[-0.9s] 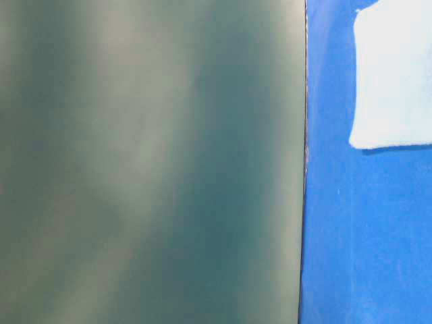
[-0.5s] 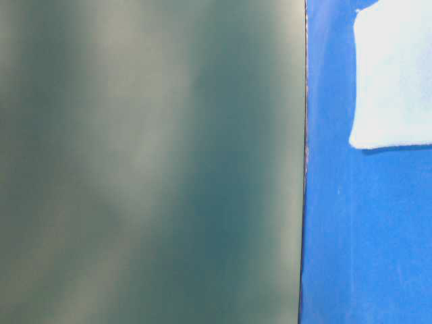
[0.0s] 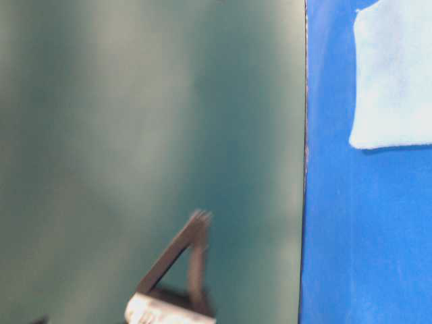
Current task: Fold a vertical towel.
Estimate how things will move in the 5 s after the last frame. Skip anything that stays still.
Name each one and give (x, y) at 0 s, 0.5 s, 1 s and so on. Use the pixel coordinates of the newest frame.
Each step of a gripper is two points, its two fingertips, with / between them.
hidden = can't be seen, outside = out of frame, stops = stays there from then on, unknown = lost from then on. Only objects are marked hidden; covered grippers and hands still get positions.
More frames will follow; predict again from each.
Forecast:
light blue towel: (400, 74) (400, 74) (400, 74) (397, 74) (390, 75) (380, 78) (364, 76) (354, 74) (384, 71) (403, 69) (406, 69)
robot's left gripper: (196, 225)/(196, 225) (290, 155)/(306, 135) (343, 145)/(365, 122) (366, 131)/(371, 127) (350, 137)/(354, 133) (316, 136)/(319, 132) (287, 134)/(289, 129) (266, 138)/(268, 135) (320, 137)/(325, 136) (419, 130)/(428, 129) (419, 129)/outside
robot's right gripper: outside (327, 27)/(311, 17) (367, 33)/(347, 21) (366, 26)/(358, 22) (345, 29)/(338, 24) (317, 34)/(311, 29) (288, 40)/(283, 34) (251, 21)/(247, 19) outside outside outside

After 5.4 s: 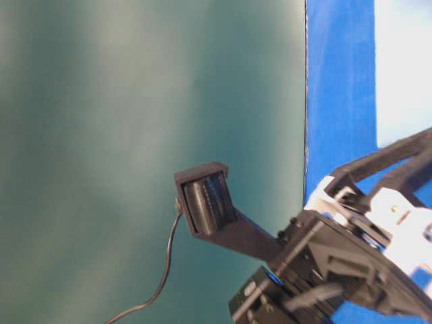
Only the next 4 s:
robot's left gripper: outside (346, 160)/(384, 176) (92, 260)/(72, 300) outside outside outside outside stops

